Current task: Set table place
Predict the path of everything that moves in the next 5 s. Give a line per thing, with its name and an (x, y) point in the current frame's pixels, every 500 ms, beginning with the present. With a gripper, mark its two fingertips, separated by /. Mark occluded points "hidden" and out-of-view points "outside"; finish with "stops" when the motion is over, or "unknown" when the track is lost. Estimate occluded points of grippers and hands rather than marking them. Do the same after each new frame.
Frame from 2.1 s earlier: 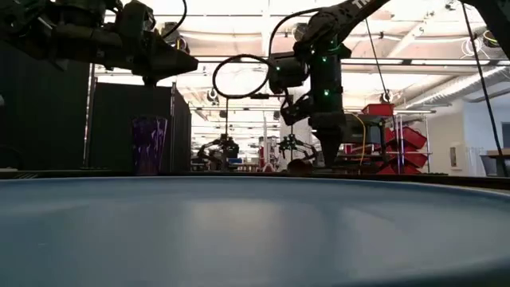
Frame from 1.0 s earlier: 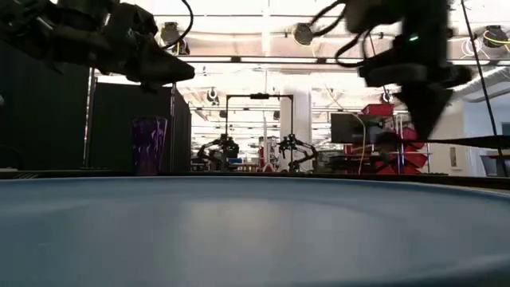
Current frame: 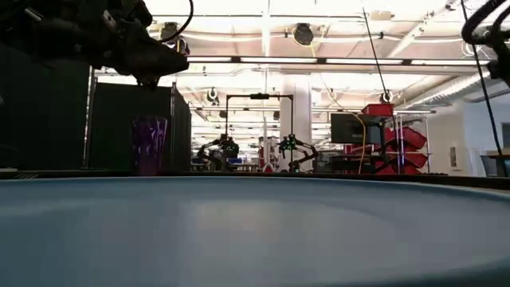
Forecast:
left gripper: (187, 59)/(187, 68) (187, 59)/(187, 68) (187, 59)/(187, 68) (187, 59)/(187, 68) (188, 58)/(188, 67) (188, 58)/(188, 66) (184, 74)/(182, 80) (161, 70)/(157, 75) (150, 75)/(146, 80) (144, 97)/(139, 101) (145, 114)/(138, 116)
right gripper: outside outside outside outside outside (298, 72)/(309, 77) (248, 83)/(259, 88) (226, 80)/(235, 88) (207, 79)/(216, 89) (199, 82)/(207, 93) (201, 87)/(208, 97)

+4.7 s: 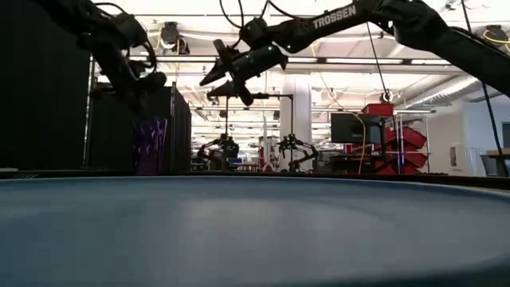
purple faceted cup: (149, 145) (149, 145) (149, 145) (148, 145) (143, 144) (143, 145) (143, 145) (143, 145) (143, 145) (148, 140) (171, 121)
left gripper: (141, 110)/(135, 112) (146, 116)/(139, 118) (147, 118)/(137, 119) (149, 123)/(132, 123) (145, 130)/(130, 130) (151, 125)/(136, 126) (156, 115)/(143, 116) (157, 104)/(149, 104) (154, 118)/(146, 119) (154, 128)/(149, 128) (173, 107)/(170, 107)
right gripper: (200, 84)/(207, 95) (202, 89)/(208, 98) (203, 91)/(209, 101) (203, 95)/(210, 104) (203, 94)/(210, 104) (203, 95)/(210, 104) (205, 96)/(212, 106) (208, 99)/(215, 109) (209, 99)/(217, 110) (218, 100)/(227, 110) (247, 88)/(256, 97)

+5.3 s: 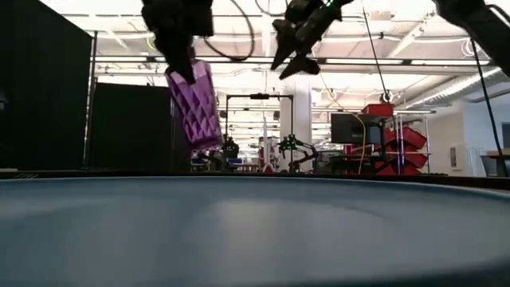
purple faceted cup: (196, 105) (207, 123) (210, 131) (209, 132) (209, 132) (209, 132) (209, 132) (209, 132) (209, 132) (211, 132) (244, 115)
left gripper: (194, 82)/(191, 83) (207, 102)/(203, 103) (214, 111)/(210, 112) (216, 109)/(211, 111) (213, 85)/(210, 86) (194, 48)/(190, 45) outside (155, 47)/(150, 49) (156, 63)/(151, 64) (159, 65)/(155, 68) (166, 64)/(161, 69)
right gripper: (271, 69)/(280, 78) (282, 60)/(290, 67) (286, 57)/(294, 63) (287, 57)/(295, 64) (288, 57)/(297, 65) (298, 57)/(305, 67) (265, 59)/(270, 71) (241, 73)/(249, 85) (225, 81)/(236, 92) (222, 102)/(235, 109) (253, 102)/(263, 105)

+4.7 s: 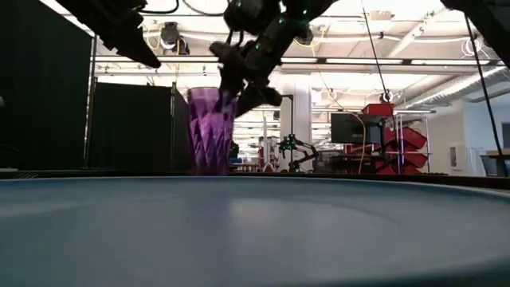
purple faceted cup: (212, 132) (266, 104) (320, 77) (357, 91) (364, 115) (364, 123) stops
left gripper: (161, 64)/(156, 68) (169, 65)/(164, 69) (176, 66)/(172, 71) (185, 61)/(181, 67) (188, 58)/(185, 65) (188, 58)/(185, 65) (188, 58)/(185, 65) (188, 55)/(186, 62) (186, 44)/(185, 54) (172, 42)/(171, 51) (154, 25)/(155, 35)
right gripper: (221, 112)/(234, 117) (275, 96)/(282, 98) (330, 80)/(329, 78) (366, 91)/(362, 87) (372, 109)/(368, 105) (368, 121)/(371, 111) (361, 110)/(370, 97) (355, 88)/(364, 78) outside outside (414, 35)/(419, 61)

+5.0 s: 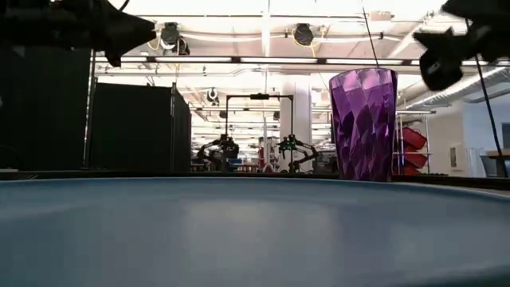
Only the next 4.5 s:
left gripper: (154, 25)/(155, 35) (153, 22)/(155, 33) (144, 27)/(147, 37) (136, 32)/(139, 42) (134, 47)/(137, 56) (137, 68)/(139, 76) (139, 81)/(140, 88) stops
right gripper: (414, 35)/(419, 61) (401, 52)/(391, 69) (401, 62)/(398, 75) (401, 73)/(405, 81) (401, 78)/(408, 83) stops

